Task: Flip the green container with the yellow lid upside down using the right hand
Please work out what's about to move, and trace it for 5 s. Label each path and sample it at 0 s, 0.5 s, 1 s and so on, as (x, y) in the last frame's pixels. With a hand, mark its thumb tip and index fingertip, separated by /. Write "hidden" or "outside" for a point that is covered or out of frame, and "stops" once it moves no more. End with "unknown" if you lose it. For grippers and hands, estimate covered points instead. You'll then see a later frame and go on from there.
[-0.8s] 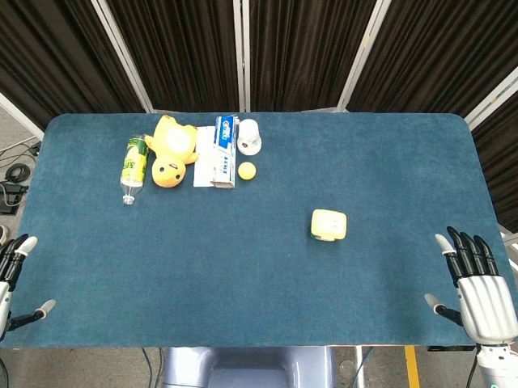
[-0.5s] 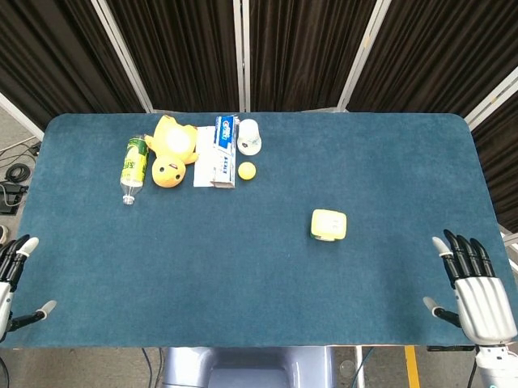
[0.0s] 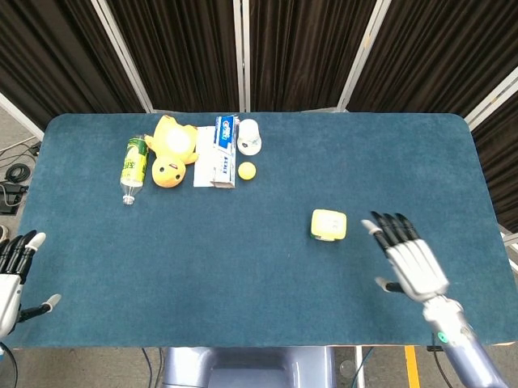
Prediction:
green container with yellow lid: (329, 225) (329, 225) (329, 225) (330, 224) (317, 224) (301, 234) (300, 246) (309, 254) stops
right robot hand: (376, 279)/(363, 221) (326, 254)/(296, 206) (316, 240)/(289, 208) (318, 239)/(299, 211) (307, 237)/(296, 208) (292, 246)/(288, 219) (292, 259)/(286, 226) (311, 266)/(292, 224) (310, 267)/(283, 239) (302, 268)/(273, 252) (300, 269)/(275, 254)

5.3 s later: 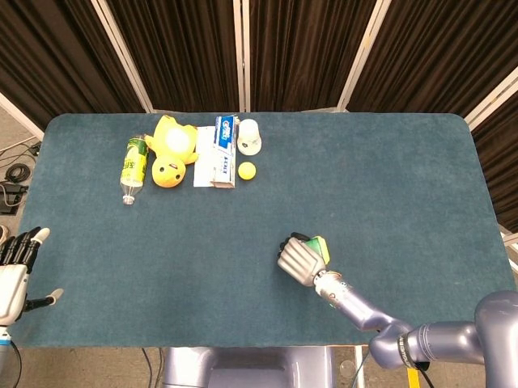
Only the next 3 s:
green container with yellow lid: (312, 253) (293, 254) (286, 253) (295, 259) (313, 266) stops
right robot hand: (301, 268)/(281, 251) (287, 268)/(271, 249) (278, 263)/(275, 245) (288, 269)/(280, 247) (314, 278)/(289, 236) (349, 282)/(327, 232) (401, 280)/(405, 221)

